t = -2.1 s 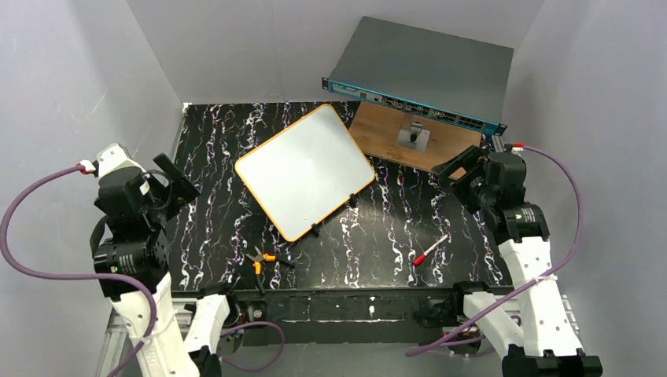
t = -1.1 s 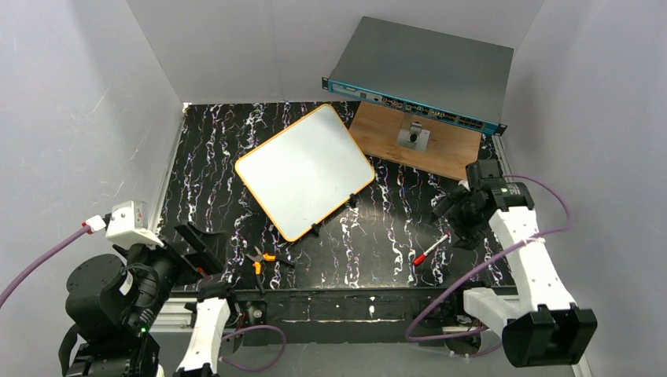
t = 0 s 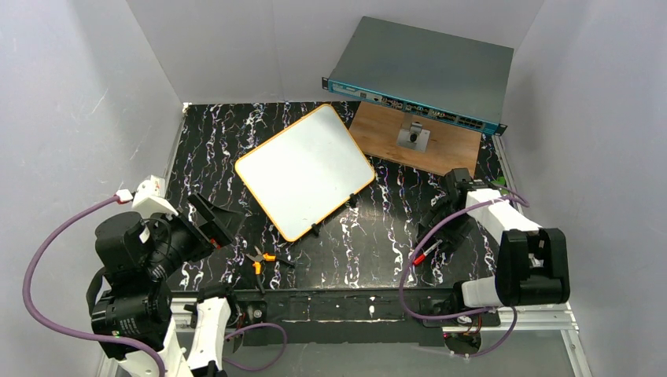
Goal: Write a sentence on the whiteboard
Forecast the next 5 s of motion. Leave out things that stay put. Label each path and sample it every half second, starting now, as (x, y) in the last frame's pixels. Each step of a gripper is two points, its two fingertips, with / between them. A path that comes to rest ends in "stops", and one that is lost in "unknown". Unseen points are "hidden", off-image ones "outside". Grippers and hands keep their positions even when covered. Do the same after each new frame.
white marker pen: (431, 249) (431, 249) (420, 228) (405, 203) (391, 177) (383, 164) (379, 157) (375, 151) (372, 145) (370, 148) (374, 161)
red marker cap: (419, 259) (419, 259) (407, 242) (393, 220) (379, 198) (370, 185) (364, 178) (360, 171) (356, 166) (354, 169) (354, 177)
robot's left gripper: (214, 227)/(242, 214) (213, 226)/(243, 215) (216, 228)/(246, 218) (236, 221)/(261, 221) (263, 196)/(273, 191) (292, 175)/(297, 171) (324, 165)/(327, 162) (341, 166)/(344, 165) (357, 173)/(360, 172) (363, 173)/(364, 173) (362, 180)/(362, 180)
robot's right gripper: (420, 237)/(439, 253) (425, 244)/(433, 250) (431, 249)/(431, 249) (437, 213)/(437, 213) (421, 191)/(421, 191) (384, 169)/(384, 169) (383, 165)/(383, 165) (377, 157)/(378, 157) (370, 148)/(370, 148) (366, 153)/(366, 153) (361, 155)/(367, 162)

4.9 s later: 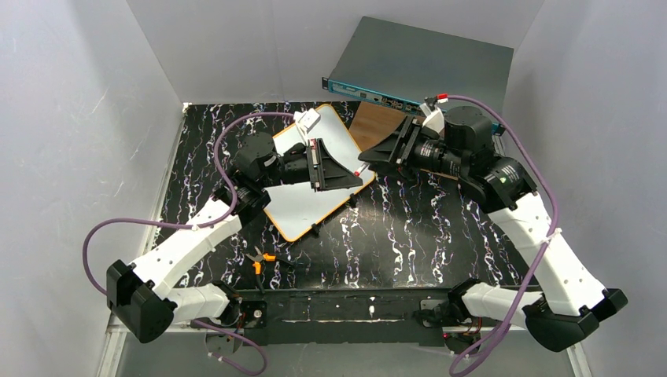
white marker pen: (374, 159) (373, 167) (374, 170) (375, 173) (382, 182) (403, 184) (417, 182) (426, 184) (425, 186) (428, 185) (432, 190)
red marker cap: (354, 176) (350, 182) (351, 185) (352, 189) (351, 196) (343, 202) hidden hidden hidden hidden (370, 242)
robot's left gripper: (362, 182)/(362, 182) (358, 189)/(358, 190) (358, 192)/(358, 193) (357, 194)/(357, 194) (353, 198)/(354, 198) (342, 210)/(343, 211) (352, 229)/(353, 230) (368, 236)/(369, 237) (371, 232)/(379, 242) (363, 220)/(383, 242) (313, 189)/(340, 206)
robot's right gripper: (360, 155)/(369, 166) (360, 161)/(366, 168) (358, 166)/(360, 168) (362, 168)/(364, 170) (382, 174)/(384, 177) (404, 177)/(406, 180) (416, 174)/(418, 177) (429, 180)/(432, 183) (422, 180)/(425, 183) (428, 176)/(431, 179) (426, 189)/(428, 192)

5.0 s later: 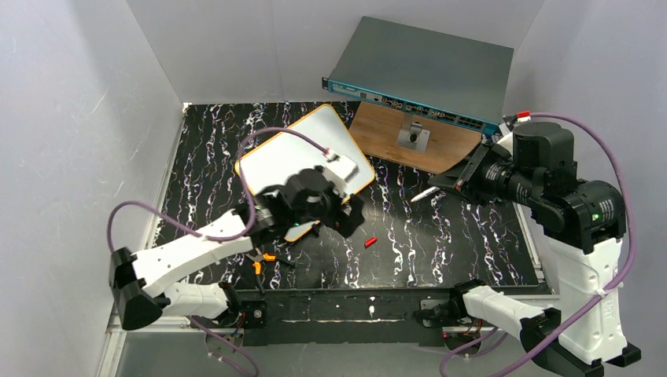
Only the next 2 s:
white marker pen: (432, 191) (421, 202) (417, 208) (405, 193) (399, 184)
robot's left gripper: (339, 198)/(363, 219) (272, 162)/(303, 172) (245, 140)/(270, 135) (245, 140)/(267, 135) (251, 146)/(269, 142)
robot's right gripper: (431, 181)/(434, 184) (417, 192)/(420, 194) (412, 199)/(414, 201) (399, 184)/(401, 186) (393, 178)/(396, 180)

